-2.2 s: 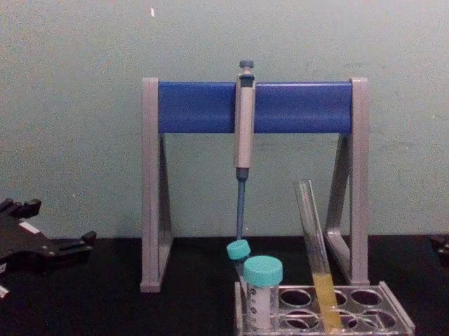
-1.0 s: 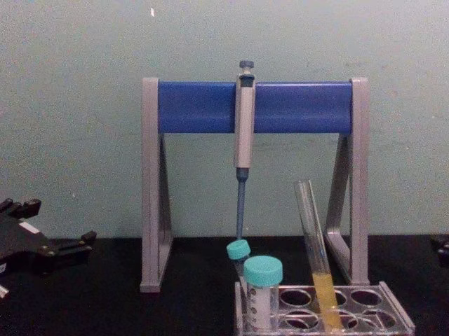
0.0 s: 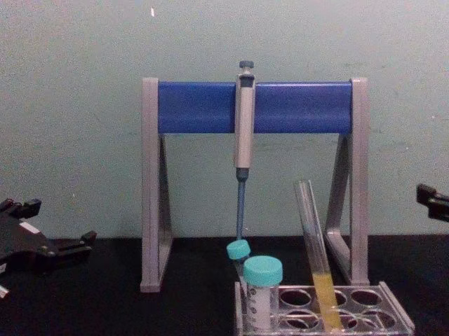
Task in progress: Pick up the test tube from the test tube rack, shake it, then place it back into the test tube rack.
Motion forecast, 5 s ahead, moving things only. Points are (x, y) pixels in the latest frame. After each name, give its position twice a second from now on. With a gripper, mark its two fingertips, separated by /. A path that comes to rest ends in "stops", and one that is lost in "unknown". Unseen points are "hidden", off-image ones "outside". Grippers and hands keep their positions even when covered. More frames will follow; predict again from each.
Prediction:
glass test tube with yellow liquid: (320, 264) (320, 264) (320, 264) (320, 264) (320, 264) (320, 264) (320, 264) (321, 263) (323, 260) (326, 248) (333, 229)
robot's right gripper: (422, 192)/outside (352, 190)/(396, 160) (301, 218)/(341, 188) (289, 232)/(328, 202) (291, 236)/(330, 208) (292, 234)/(331, 206) (295, 231)/(326, 209) (306, 224)/(318, 215) (308, 223)/(317, 216) (308, 221)/(317, 214) (317, 186)/(327, 180)

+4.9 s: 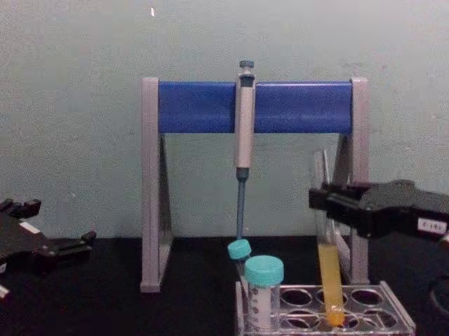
glass test tube with yellow liquid: (328, 238) (356, 192) (366, 166) (346, 169) (382, 187) (408, 174) (409, 169) (405, 167) (401, 166) (362, 165) (379, 170)
robot's right gripper: (314, 196)/(324, 190) (348, 135)/(359, 131) (368, 124)/(379, 120) (340, 127)/(350, 123) (369, 135)/(376, 130) (411, 133)/(420, 127) (361, 118)/(370, 114) (373, 130)/(380, 128) (406, 120)/(415, 117) (351, 117)/(360, 114) (368, 125)/(375, 121)

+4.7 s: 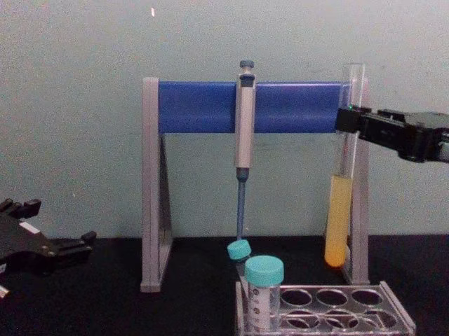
glass test tube with yellow liquid: (344, 165) (402, 174) (382, 158) (366, 166) (351, 173) (338, 182) (335, 202) (335, 218) (333, 229) (330, 239) (327, 249)
robot's right gripper: (340, 116)/(349, 113) (393, 124)/(401, 120) (378, 112)/(387, 109) (352, 121)/(360, 118) (346, 121)/(354, 117) (333, 134)/(342, 130) (329, 158)/(338, 154) (329, 172)/(337, 167) (326, 188)/(334, 183) (322, 198)/(329, 193) (318, 206)/(326, 201)

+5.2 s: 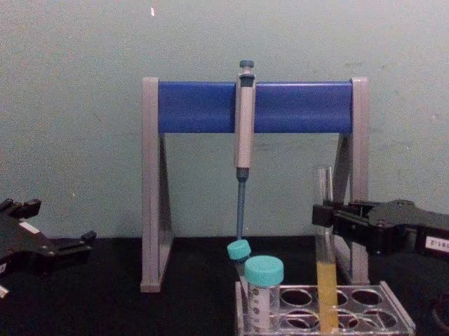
glass test tube with yellow liquid: (326, 253) (325, 260) stops
robot's right gripper: (317, 211)/(325, 206) (316, 218)/(323, 213) (315, 222)/(323, 217) (316, 223)/(324, 218) (316, 223)/(324, 218) (306, 227)/(328, 213) (302, 231)/(335, 210) (328, 167)/(367, 150) (393, 183)/(446, 170) (401, 255)/outside (400, 255)/outside

